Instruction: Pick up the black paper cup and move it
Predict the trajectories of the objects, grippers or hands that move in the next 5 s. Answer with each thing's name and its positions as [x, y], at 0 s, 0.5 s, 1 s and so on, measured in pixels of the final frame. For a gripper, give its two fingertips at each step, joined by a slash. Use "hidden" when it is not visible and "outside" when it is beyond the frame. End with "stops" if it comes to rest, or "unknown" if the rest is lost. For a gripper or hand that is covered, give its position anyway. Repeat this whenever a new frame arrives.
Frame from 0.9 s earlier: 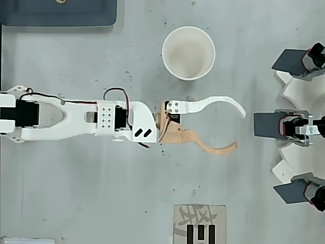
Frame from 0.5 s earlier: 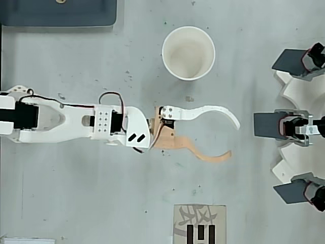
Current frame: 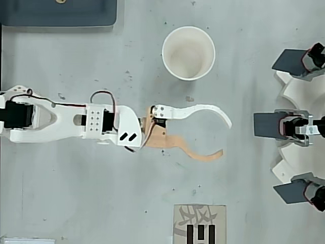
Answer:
gripper: [211, 133]/[211, 127] [194, 132]/[194, 126] [170, 130]/[170, 119] [154, 125]/[154, 102] [148, 105]/[144, 71] [157, 92]/[150, 55] [179, 80]/[170, 44] [190, 70]/[180, 35] [193, 62]/[183, 29] [195, 60]/[187, 36] [195, 60]/[191, 49]

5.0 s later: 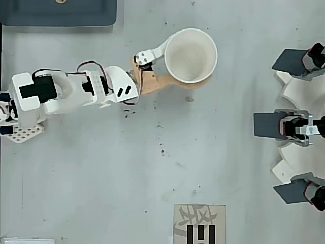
paper cup with white interior: [190, 56] [190, 58] [176, 65] [161, 72] [148, 84] [144, 104] [153, 122] [177, 130] [203, 132] [216, 128] [221, 125]
gripper: [195, 60]/[191, 49] [195, 60]/[192, 52] [176, 65]/[174, 58] [158, 71]/[156, 63] [156, 84]/[154, 77] [150, 106]/[149, 98] [155, 123]/[155, 116] [180, 130]/[180, 123] [204, 132]/[204, 125] [218, 129]/[218, 121] [222, 125]/[223, 117]

